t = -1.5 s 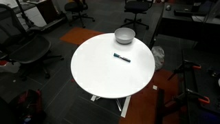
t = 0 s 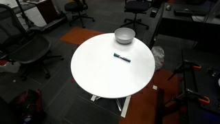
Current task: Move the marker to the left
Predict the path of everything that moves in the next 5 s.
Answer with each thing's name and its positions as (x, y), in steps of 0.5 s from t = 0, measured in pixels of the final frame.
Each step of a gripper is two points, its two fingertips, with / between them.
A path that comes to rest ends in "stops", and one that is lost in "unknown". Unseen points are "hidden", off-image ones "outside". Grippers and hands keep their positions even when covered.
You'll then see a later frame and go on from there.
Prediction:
teal marker: (122, 58) (122, 58) (122, 58) (122, 58) (122, 58) (122, 58) (122, 58) (122, 58) (122, 58) (122, 56) (117, 51)
gripper: (157, 7)/(152, 16) (139, 22)/(133, 30) (132, 31)/(126, 40) (128, 39)/(122, 47) (125, 44)/(119, 52) (124, 47)/(118, 55) (123, 49)/(118, 57) (124, 50)/(118, 57) (123, 53)/(120, 57) (121, 54)/(120, 56) (116, 49)/(115, 51)

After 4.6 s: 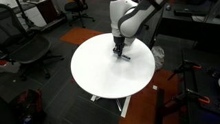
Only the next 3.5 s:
teal marker: (122, 55) (117, 51) (113, 51) (112, 57) (111, 64) (110, 67) stops
gripper: (121, 54)/(120, 55) (115, 48)/(114, 50) (110, 51)/(110, 53) (109, 57)/(110, 59) (108, 63)/(109, 65) (104, 59)/(108, 65) (98, 44)/(104, 54) (105, 28)/(113, 39)

